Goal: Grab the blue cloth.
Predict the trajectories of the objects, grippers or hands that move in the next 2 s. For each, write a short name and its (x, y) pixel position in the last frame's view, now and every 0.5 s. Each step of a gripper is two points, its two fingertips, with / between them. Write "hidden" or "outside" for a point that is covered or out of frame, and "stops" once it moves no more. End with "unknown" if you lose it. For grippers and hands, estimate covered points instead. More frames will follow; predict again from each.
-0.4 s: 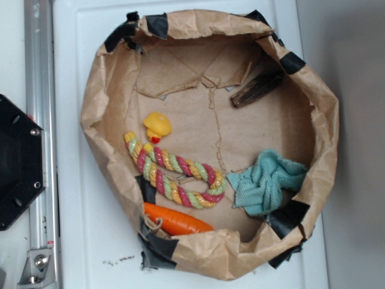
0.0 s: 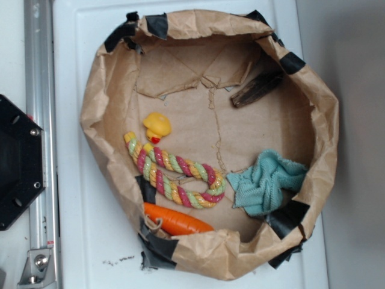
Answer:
black robot gripper: outside (165, 125)/(212, 143) (244, 149)/(292, 164) (246, 166)/(292, 179) (253, 178)/(284, 186)

